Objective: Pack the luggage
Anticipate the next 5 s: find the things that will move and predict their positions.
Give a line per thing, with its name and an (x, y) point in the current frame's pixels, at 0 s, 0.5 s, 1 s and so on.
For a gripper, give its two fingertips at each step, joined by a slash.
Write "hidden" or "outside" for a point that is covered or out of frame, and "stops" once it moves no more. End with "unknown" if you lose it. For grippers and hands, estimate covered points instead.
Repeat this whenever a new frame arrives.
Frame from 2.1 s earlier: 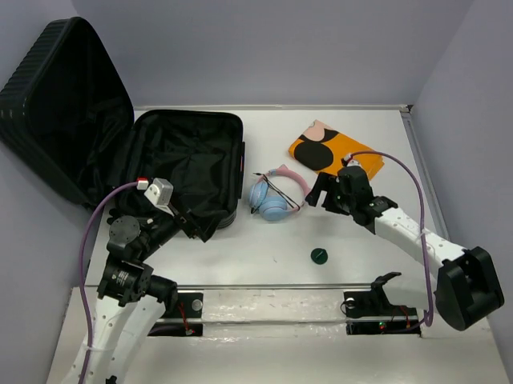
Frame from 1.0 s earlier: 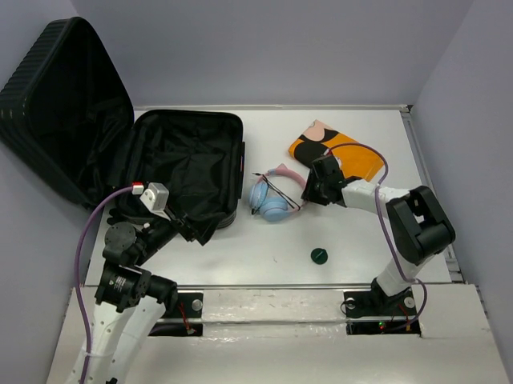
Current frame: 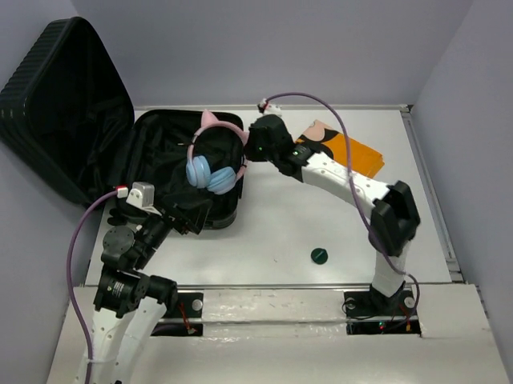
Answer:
pink and blue cat-ear headphones: (216, 156) (194, 167) (185, 178) stops
small rose-gold cosmetic tube: hidden hidden (329, 186) (328, 187) (325, 193) (262, 185) (188, 171) stops
round dark green compact: (319, 256) (319, 256) (319, 256) (319, 256) (319, 256) (319, 256) (319, 256) (318, 256) (300, 238) (228, 166) (197, 176)
robot's left gripper: (188, 191)/(210, 198) (182, 191)/(205, 196) (199, 191)/(218, 199) (202, 192)/(222, 203) (202, 192)/(222, 203) (200, 191)/(221, 202) (198, 191)/(219, 202) (196, 191)/(217, 203) (196, 192)/(217, 204) (192, 191)/(214, 200) (191, 192)/(213, 200)
robot's right gripper: (246, 148)/(248, 148) (220, 156)/(238, 154) (325, 194)/(339, 196) (319, 180)/(333, 180) (322, 188)/(324, 188) (243, 160)/(247, 159) (278, 190)/(298, 189) (317, 246)/(337, 249) (313, 247)/(313, 247) (215, 151)/(235, 151) (353, 151)/(372, 165)

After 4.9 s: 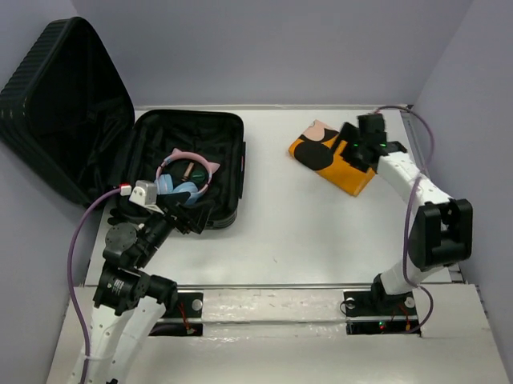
folded orange patterned cloth: (336, 157) (336, 157) (330, 158) (330, 198) (331, 200) (330, 203) (330, 210) (286, 167) (192, 161) stops
robot's left gripper: (191, 192)/(213, 199) (192, 192)/(214, 200) (199, 192)/(220, 199) (244, 194)/(264, 201) (304, 163)/(327, 172) (304, 172)/(321, 179) (312, 191)/(312, 191) (273, 116)/(273, 116) (124, 132)/(148, 117) (68, 193)/(95, 166) (55, 185)/(78, 161)
robot's right gripper: (326, 152)/(346, 163) (358, 166)/(376, 179) (359, 176)/(359, 176) (358, 205)/(358, 205) (355, 205)/(355, 206) (352, 207)/(352, 207) (352, 206)/(352, 206) (308, 162)/(308, 162) (213, 154)/(231, 153) (211, 153)/(230, 148) (236, 179)/(252, 169)

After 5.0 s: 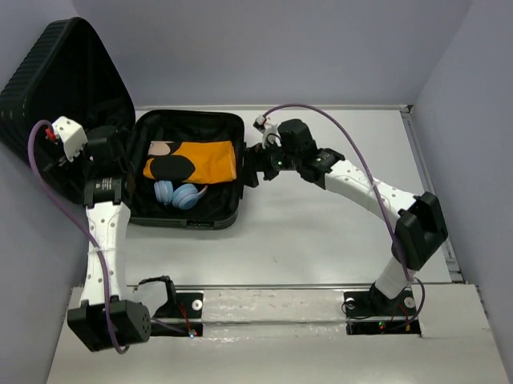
black hard-shell suitcase: (122, 138) (130, 137) (167, 138) (220, 150) (243, 156) (248, 165) (248, 165) (248, 165) (249, 167) (254, 167) (256, 167)
pink and blue cat-ear headphones: (184, 181) (186, 180) (196, 178) (232, 182) hidden hidden hidden hidden hidden hidden hidden
folded orange patterned cloth: (191, 162) (193, 161) (202, 158) (239, 166) hidden hidden hidden hidden hidden hidden hidden
robot's left gripper: (55, 185)/(78, 161) (53, 166)/(53, 166) (120, 174)/(122, 173) (194, 195)/(197, 195) (201, 190)/(228, 197) (173, 179)/(193, 177) (178, 133)/(183, 132) (179, 160)/(179, 160) (204, 199)/(204, 199) (225, 155)/(235, 156) (169, 131)/(178, 128)
robot's right gripper: (236, 180)/(252, 169) (235, 192)/(252, 185) (249, 177)/(250, 177) (284, 191)/(285, 190) (305, 205)/(315, 203) (321, 197)/(322, 197) (324, 188)/(324, 188) (312, 171)/(312, 171) (289, 121)/(298, 121) (306, 110)/(310, 109) (339, 205)/(339, 205)

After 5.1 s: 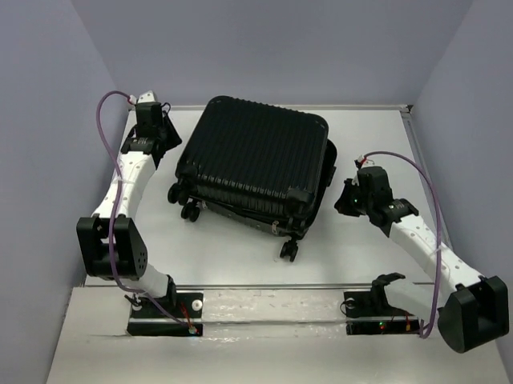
black hard-shell suitcase: (256, 167) (252, 163) (248, 159) (247, 162) (247, 162) (247, 162) (247, 162) (247, 162) (249, 159) (257, 149) (259, 149)
robot's left gripper: (170, 140)/(178, 137) (189, 167)/(192, 166) (209, 215)/(214, 214) (216, 214)/(219, 213) (242, 230)/(242, 230) (245, 232)/(245, 232) (245, 231)/(245, 231) (245, 232)/(245, 232) (248, 229)/(248, 229) (266, 203)/(266, 203) (259, 197)/(260, 197)
robot's right gripper: (336, 205)/(336, 205) (321, 177)/(321, 177) (288, 104)/(307, 110) (296, 124)/(296, 124) (288, 227)/(294, 224) (274, 220)/(280, 213) (272, 225)/(278, 217) (270, 221)/(275, 213) (268, 223)/(268, 223) (268, 240)/(268, 240) (285, 228)/(293, 224)

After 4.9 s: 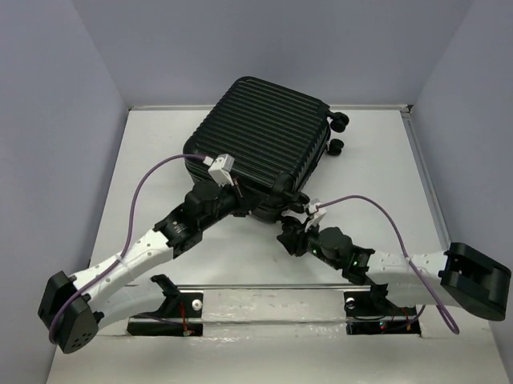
robot's left gripper: (264, 197)/(264, 197) (253, 215)/(254, 215) (256, 217)/(257, 217) (258, 213)/(258, 213) (268, 205)/(268, 205) (265, 201)/(265, 201) (173, 124)/(199, 114) (183, 129)/(203, 120) (189, 124)/(206, 118) (193, 126)/(210, 122) (195, 142)/(211, 136)
robot's right gripper: (277, 235)/(282, 232) (292, 209)/(301, 205) (285, 210)/(292, 204) (287, 204)/(287, 203) (282, 213)/(282, 213) (263, 206)/(263, 206) (258, 206)/(258, 206) (259, 209)/(259, 209) (252, 207)/(252, 207) (207, 194)/(207, 194) (206, 214)/(222, 197)

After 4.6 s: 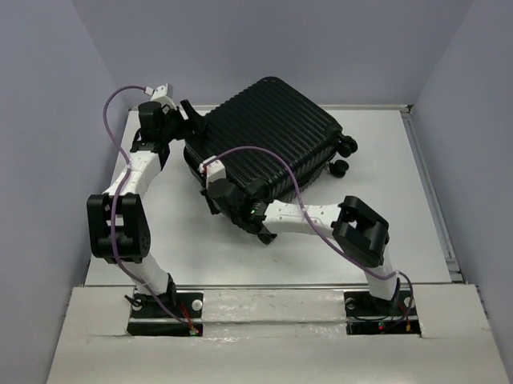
black hard-shell suitcase: (264, 150) (267, 157) (269, 162) (267, 161) (261, 158) (258, 157) (258, 157) (258, 156) (259, 155) (263, 153) (263, 151)
robot's left gripper: (192, 126)/(208, 122) (192, 147)/(209, 142) (172, 141)/(189, 127) (192, 194)/(206, 180) (193, 195)/(210, 185) (202, 194)/(209, 192) (221, 212)/(223, 212) (230, 219)/(232, 218) (233, 219)/(234, 218) (250, 218)/(252, 218) (218, 206)/(239, 202)
robot's right gripper: (204, 195)/(205, 195) (252, 174)/(252, 174) (342, 167)/(342, 167) (323, 148)/(324, 148) (278, 108)/(294, 108) (311, 194)/(311, 194) (299, 205)/(309, 200) (293, 204)/(301, 197) (289, 202)/(289, 202) (250, 229)/(250, 229) (242, 221)/(242, 221)

